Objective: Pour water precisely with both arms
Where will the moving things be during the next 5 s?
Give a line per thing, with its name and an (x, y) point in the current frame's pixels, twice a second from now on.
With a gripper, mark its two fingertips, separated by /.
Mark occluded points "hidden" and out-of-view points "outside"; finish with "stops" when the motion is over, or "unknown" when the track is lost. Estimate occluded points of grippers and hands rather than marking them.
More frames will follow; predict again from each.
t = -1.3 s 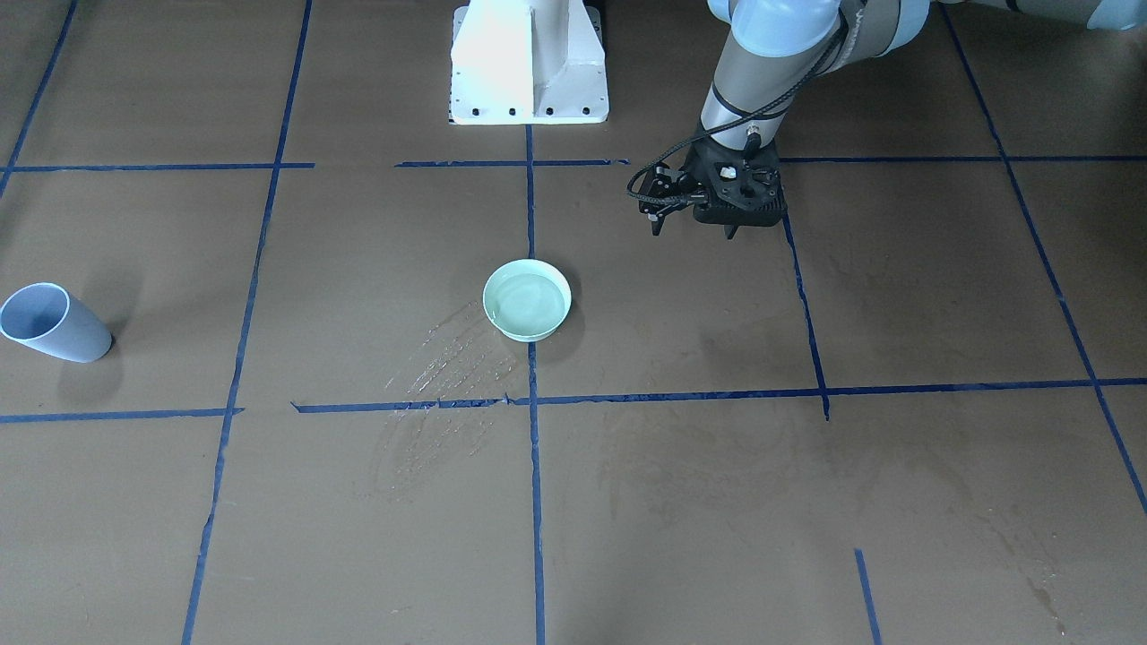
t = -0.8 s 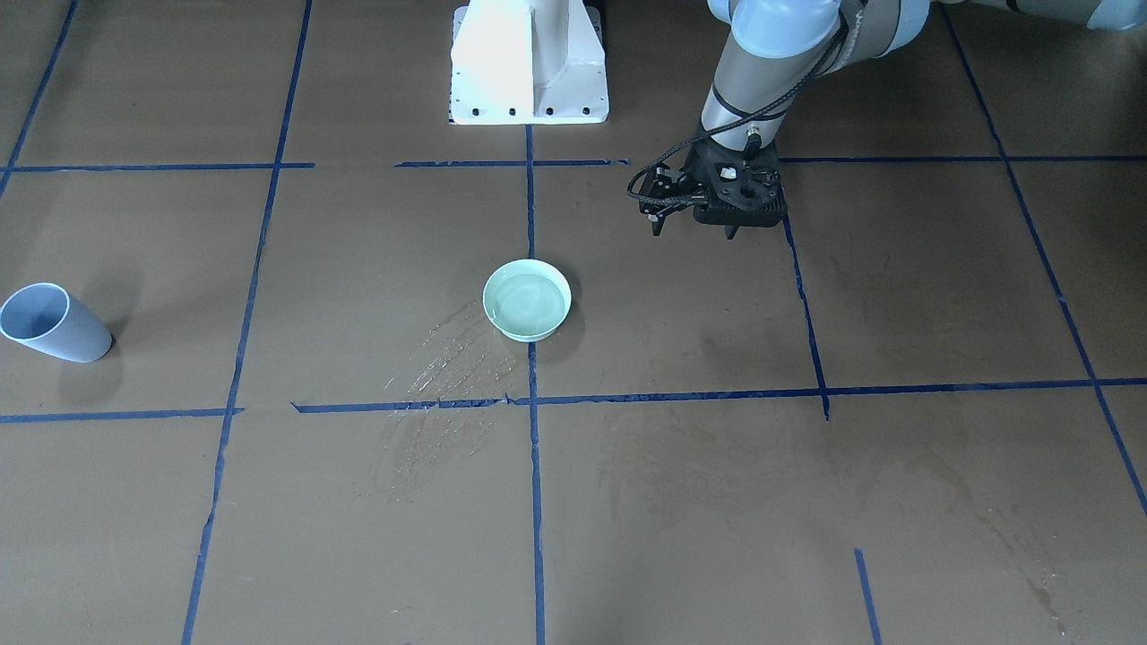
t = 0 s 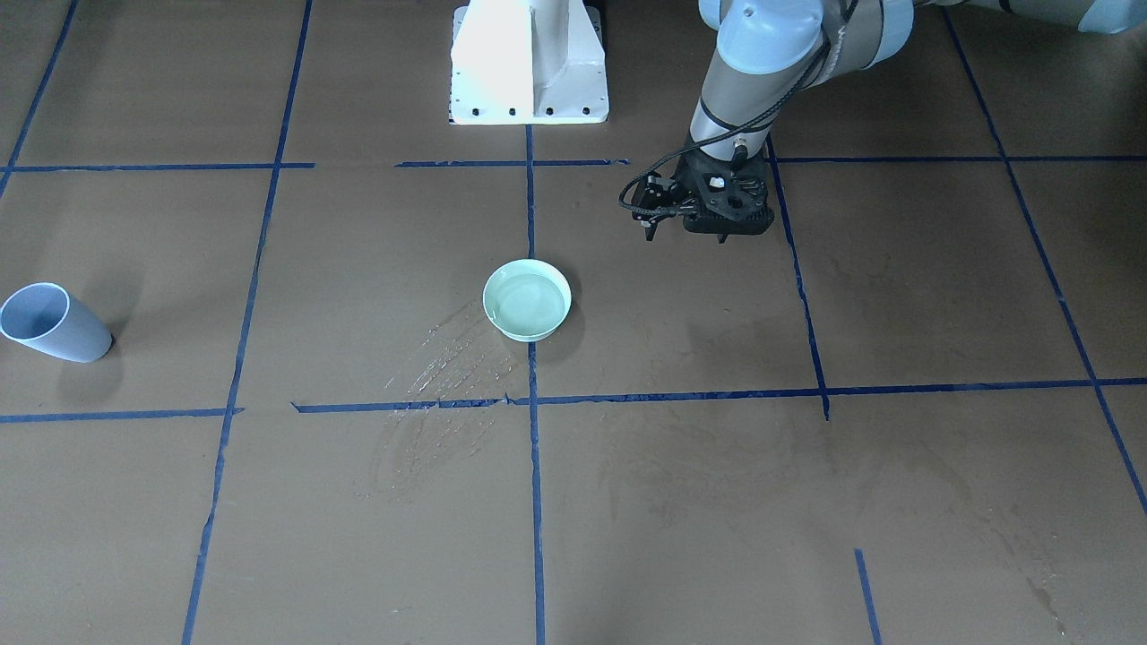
pale green bowl: (527, 299) (527, 299) (527, 299) (527, 299) (526, 299) (530, 298) (551, 301) (667, 295) (800, 290) (911, 288) (931, 291)
robot's left gripper: (714, 241)/(649, 239) (658, 273)/(597, 275) (619, 290)/(561, 296) (599, 282)/(546, 291) (570, 288)/(561, 289) (564, 289)/(563, 289) (591, 293)/(589, 293) (697, 289)/(695, 289) (850, 292)/(848, 292) (968, 288)/(967, 288) (990, 293)/(988, 293)

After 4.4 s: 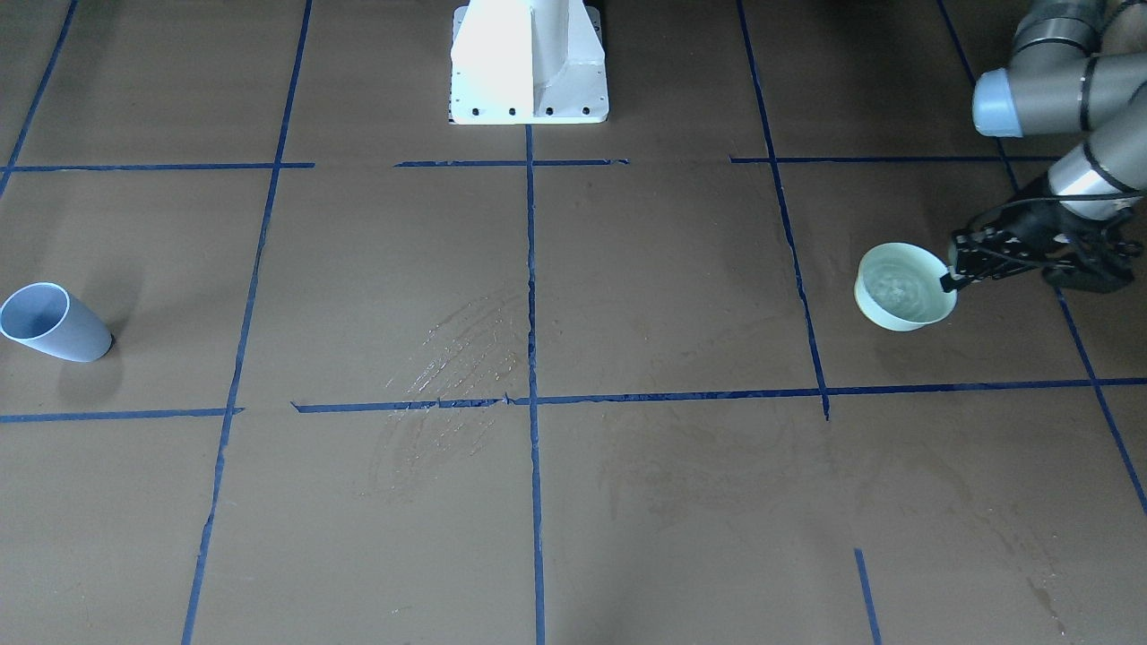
pale green bowl: (905, 287) (926, 290) (946, 294) (949, 295) (942, 293) stops
robot's left gripper: (943, 289)/(942, 288) (990, 292)/(989, 292) (991, 295)/(990, 295) (990, 296)/(989, 296) (976, 293)/(975, 293) (975, 294)/(974, 294) (989, 295)/(963, 292) (1016, 300)/(963, 292) (1103, 303)/(1042, 291) outside outside

